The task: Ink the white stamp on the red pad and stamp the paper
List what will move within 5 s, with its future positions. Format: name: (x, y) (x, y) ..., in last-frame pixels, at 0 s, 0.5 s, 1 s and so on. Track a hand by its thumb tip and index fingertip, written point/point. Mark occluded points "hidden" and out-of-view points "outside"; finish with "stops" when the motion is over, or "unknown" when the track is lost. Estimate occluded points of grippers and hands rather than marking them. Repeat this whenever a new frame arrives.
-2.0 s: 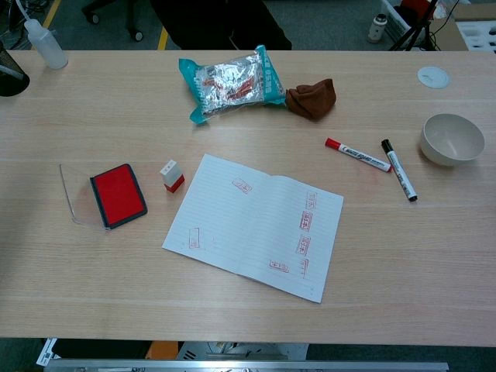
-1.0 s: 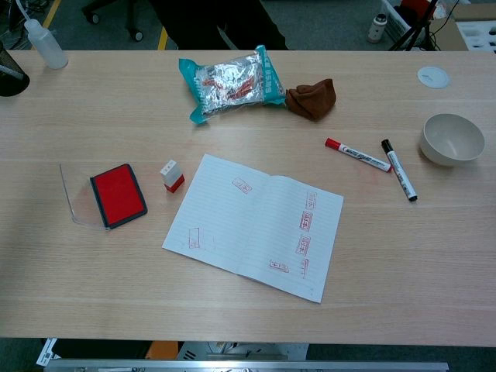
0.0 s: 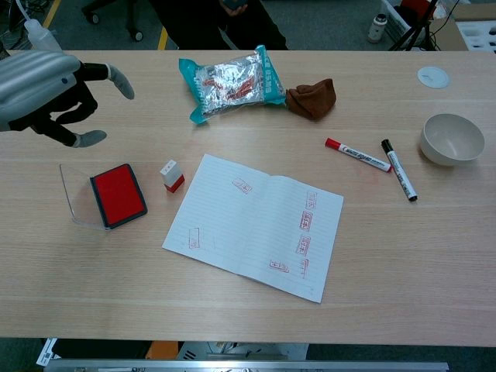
gray five-fingered robot hand: (104, 135)/(131, 97) (134, 150)/(145, 136) (157, 166)/(177, 146) (173, 177)/(197, 146) (172, 178)/(195, 145) (166, 177)/(188, 144) (158, 176)/(180, 145) (160, 173)/(180, 142) (162, 171)/(181, 144) (165, 172)/(177, 154) (166, 173)/(175, 159)

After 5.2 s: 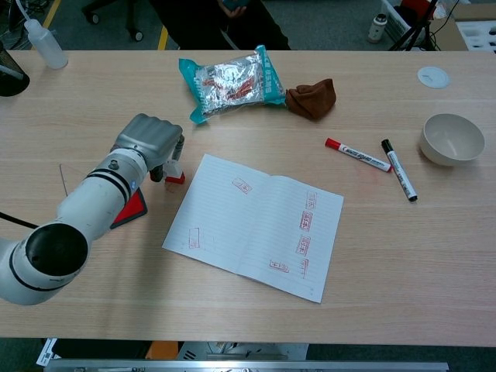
white stamp with red base: (173, 171) (173, 171) (172, 172) (173, 173) (180, 173) (192, 176) (173, 177) (130, 174) (116, 180) stops
gray five-fingered robot hand: (166, 174)/(174, 160) (166, 174)/(174, 162) (167, 176)/(174, 165) (169, 177)/(175, 167) (174, 176)/(182, 167) (184, 179)/(194, 170) (165, 179)/(177, 170) (121, 176)/(133, 167) (108, 182)/(120, 174) (110, 184)/(122, 176) (111, 184)/(124, 176)

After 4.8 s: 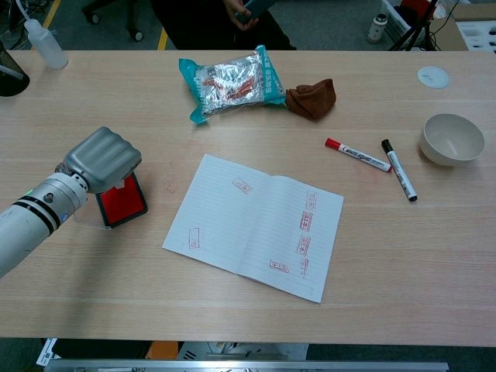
white stamp with red base: (119, 181) (120, 181) (122, 172) (154, 178) (182, 190) (192, 198) (195, 202) (197, 202) (198, 202) (197, 202) (186, 185)
gray five-fingered robot hand: (111, 184)/(123, 176) (112, 184)/(125, 176) (114, 174)/(126, 165) (145, 179)/(157, 171) (173, 191)/(186, 183) (184, 198)/(197, 192) (186, 202)/(199, 196) (188, 202)/(202, 196) (190, 202)/(203, 196) (188, 201)/(201, 195) (177, 184)/(190, 178)

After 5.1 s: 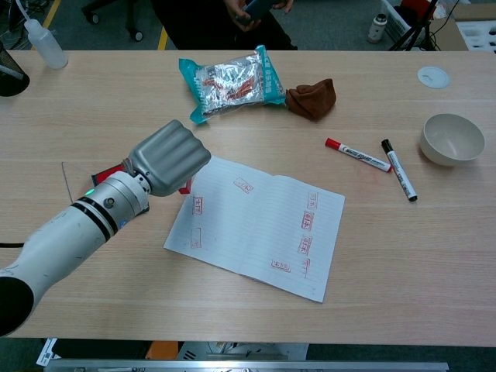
white stamp with red base: (182, 179) (165, 180) (158, 177) stops
gray five-fingered robot hand: (174, 179)/(187, 172) (157, 180)/(170, 173) (150, 177)/(163, 170) (149, 178)/(163, 170) (148, 178)/(165, 169) (144, 176)/(167, 165) (140, 174)/(165, 159) (123, 161)/(146, 141) (79, 138)/(92, 115) (4, 137)/(13, 109) outside

